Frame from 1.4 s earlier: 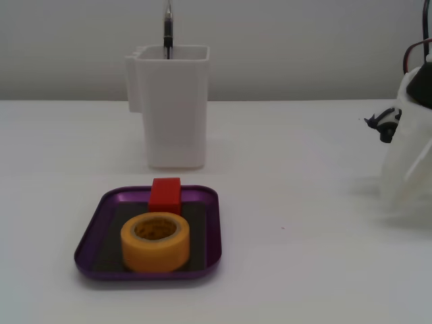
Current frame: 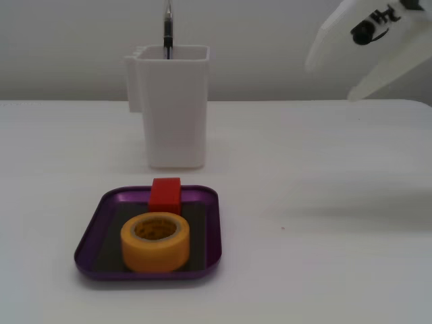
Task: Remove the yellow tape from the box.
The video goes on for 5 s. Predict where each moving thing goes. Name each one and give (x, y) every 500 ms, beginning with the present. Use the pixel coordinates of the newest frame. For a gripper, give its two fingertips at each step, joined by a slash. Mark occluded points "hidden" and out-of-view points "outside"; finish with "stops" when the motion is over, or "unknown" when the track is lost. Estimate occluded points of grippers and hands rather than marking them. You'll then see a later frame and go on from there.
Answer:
yellow tape roll: (155, 242) (155, 242) (155, 243) (155, 243) (149, 208) (181, 127) (255, 102) (303, 170) (314, 200) (312, 206) (311, 207)
white robot gripper: (308, 70)/(350, 99) (236, 145)/(290, 155) (195, 196)/(248, 198) (175, 232)/(218, 234) (164, 209)/(194, 213) (197, 124)/(223, 134) (267, 98)/(291, 109) (315, 170)/(335, 175) (326, 199)/(347, 202) (313, 200)/(352, 200) (304, 149)/(351, 147)

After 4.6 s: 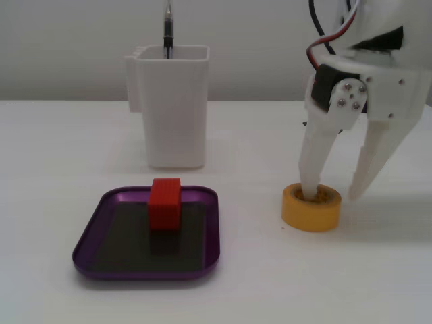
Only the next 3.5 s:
white robot gripper: (310, 199)/(353, 199) (303, 136)/(351, 134) (331, 32)/(383, 53) (364, 53)/(392, 88) (348, 177)/(385, 198) (368, 184)/(381, 194) stops

